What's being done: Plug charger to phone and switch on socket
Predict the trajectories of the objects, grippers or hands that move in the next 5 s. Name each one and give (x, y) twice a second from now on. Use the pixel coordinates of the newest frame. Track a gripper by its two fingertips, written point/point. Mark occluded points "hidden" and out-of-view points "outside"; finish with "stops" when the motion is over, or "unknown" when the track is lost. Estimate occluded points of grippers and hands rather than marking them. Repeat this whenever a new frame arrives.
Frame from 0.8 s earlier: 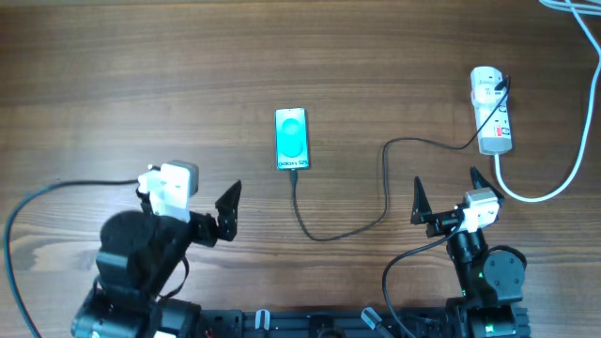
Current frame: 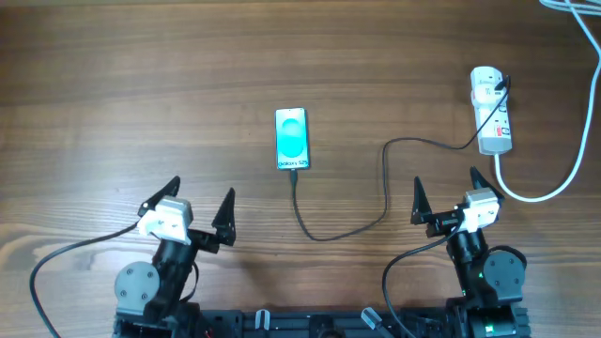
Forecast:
robot's left gripper: (179, 177)/(231, 189) (180, 169)/(231, 181) (176, 179)/(224, 182) (176, 179)/(224, 183) (176, 179)/(224, 183) (169, 178)/(219, 182) (160, 179)/(211, 180) stops

